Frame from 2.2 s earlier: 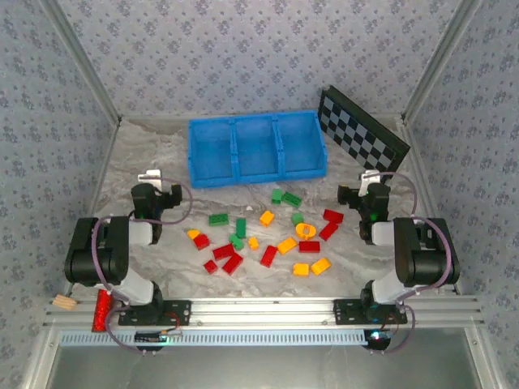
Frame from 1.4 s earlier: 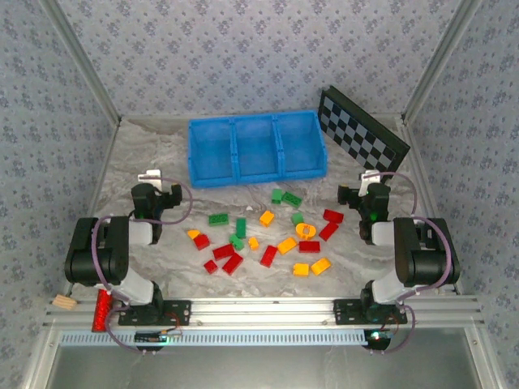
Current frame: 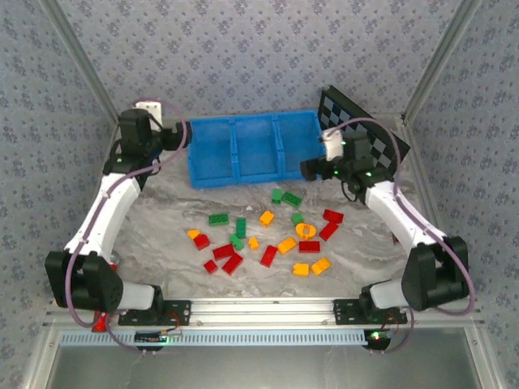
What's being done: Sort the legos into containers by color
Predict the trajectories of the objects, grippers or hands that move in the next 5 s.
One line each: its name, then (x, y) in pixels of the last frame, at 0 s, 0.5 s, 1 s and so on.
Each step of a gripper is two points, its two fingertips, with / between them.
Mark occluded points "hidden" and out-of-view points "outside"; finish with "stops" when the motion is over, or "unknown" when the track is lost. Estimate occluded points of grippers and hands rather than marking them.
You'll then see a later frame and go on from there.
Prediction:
long green brick: (291, 199) (291, 199) (291, 199) hidden hidden hidden (298, 154) stops
square green brick: (277, 196) (277, 196) (277, 196) (277, 196) (277, 196) (277, 196) (277, 196) (277, 196) (277, 196) (279, 191) (292, 167)
robot's left gripper: (154, 128)/(184, 126) (168, 150)/(196, 148) (168, 153)/(196, 152) (168, 153)/(196, 152) (171, 155)/(198, 154) (172, 156)/(199, 155) (172, 159)/(199, 157) (165, 155)/(192, 152) (163, 159)/(189, 154) stops
robot's right gripper: (305, 164)/(330, 155) (286, 200)/(301, 189) (287, 205)/(296, 196) (298, 190)/(303, 186) (300, 147)/(307, 144) (294, 148)/(302, 145) (295, 146)/(306, 143) (279, 169)/(297, 171) (267, 190)/(286, 191) (274, 196)/(281, 196) (307, 153)/(315, 153)

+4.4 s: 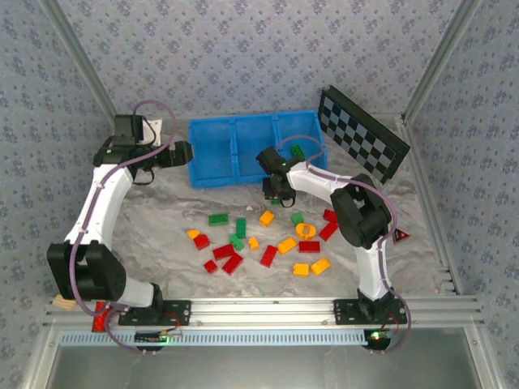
square green brick: (277, 196) (289, 172) (302, 148) (302, 149) hidden (302, 149) (302, 149) (302, 149) hidden hidden hidden
small green brick: (297, 218) (297, 218) (297, 218) (297, 218) (297, 218) (297, 218) (297, 218) hidden (306, 165) stops
robot's right gripper: (272, 195)/(280, 195) (304, 162)/(312, 162) (302, 145)/(309, 145) (298, 147)/(311, 146) (295, 171)/(312, 168) (284, 209)/(305, 203) (294, 219)/(303, 216) (306, 177)/(315, 176) (303, 160)/(311, 158) (297, 160)/(311, 157) (290, 185)/(317, 177)

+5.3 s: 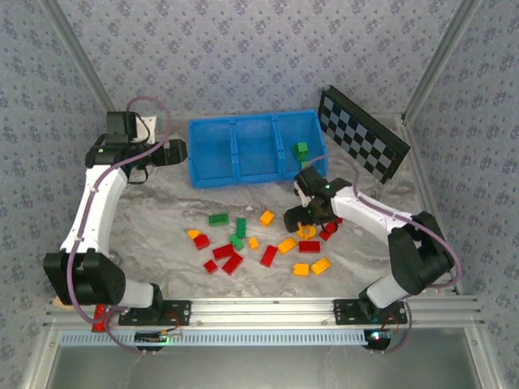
round orange piece: (306, 231) (306, 231) (306, 231) hidden hidden hidden (259, 164) stops
robot's right gripper: (292, 225)/(319, 218) (290, 233)/(315, 227) (297, 232)/(311, 229) (275, 168)/(290, 162) (256, 156)/(266, 146) (251, 162)/(259, 149) (248, 164)/(259, 148) (250, 150)/(267, 138) (254, 202)/(277, 198) (251, 214)/(273, 208) (257, 223)/(272, 217)

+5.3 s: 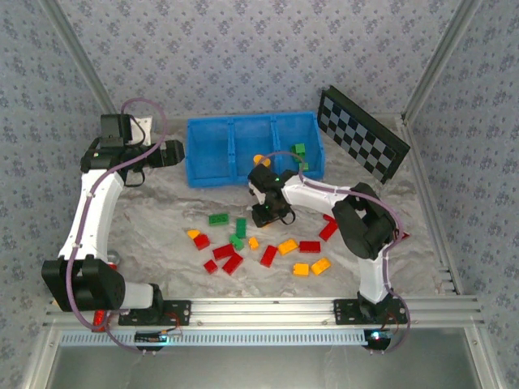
square orange brick: (266, 220) hidden hidden hidden (254, 169) stops
green brick: (236, 241) (236, 241) (236, 241) (236, 241) (236, 241) (236, 241) (236, 241) (234, 241) (229, 238) (225, 236) (225, 236)
robot's right gripper: (261, 222)/(271, 218) (258, 176)/(268, 172) (255, 165)/(265, 160) (251, 165)/(264, 159) (252, 184)/(265, 180) (244, 239)/(258, 235) (244, 245)/(256, 240) (244, 244)/(255, 240) (251, 245)/(261, 240) (263, 228)/(269, 225) (255, 156)/(261, 153)

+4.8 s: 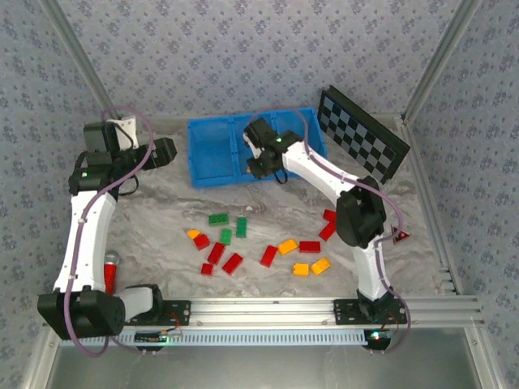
square red brick: (201, 241) (201, 241) (201, 241) (201, 241) (201, 242) hidden hidden hidden (211, 168) (209, 171) (208, 173)
robot's left gripper: (145, 153)/(172, 146) (159, 158)/(181, 151) (186, 208)/(212, 204) (194, 237)/(218, 230) (191, 247)/(209, 239) (196, 245)/(206, 240) (201, 201)/(211, 197) (200, 166)/(211, 164) (202, 161)/(213, 159) (201, 160)/(217, 157) (196, 149)/(214, 146)
robot's right gripper: (258, 172)/(265, 169) (255, 153)/(261, 150) (253, 159)/(261, 155) (251, 151)/(261, 145) (258, 150)/(269, 143) (275, 158)/(287, 152) (327, 198)/(342, 199) (337, 209)/(356, 215) (330, 212)/(348, 218) (327, 212)/(340, 216) (327, 209)/(333, 210)

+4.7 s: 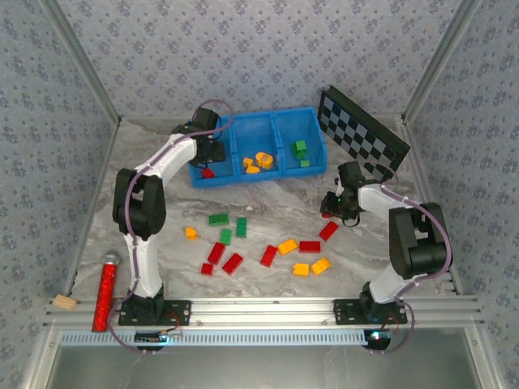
long red brick: (331, 212) hidden hidden hidden hidden hidden (223, 170) stops
robot's left gripper: (201, 160)/(218, 157) (186, 137)/(207, 134) (127, 165)/(154, 158) (151, 225)/(173, 215) (166, 239)/(188, 228) (177, 240)/(198, 230) (183, 242)/(201, 235) (186, 239)/(195, 236) (200, 204)/(208, 203) (243, 154)/(251, 155) (250, 150)/(258, 151)
robot's right gripper: (325, 211)/(334, 214) (320, 183)/(327, 183) (232, 141)/(238, 137) (216, 166)/(220, 161) (213, 170)/(219, 162) (211, 168)/(217, 158) (211, 140)/(220, 130) (256, 154)/(267, 147) (295, 197)/(307, 193) (319, 232)/(334, 233) (324, 255)/(338, 265)

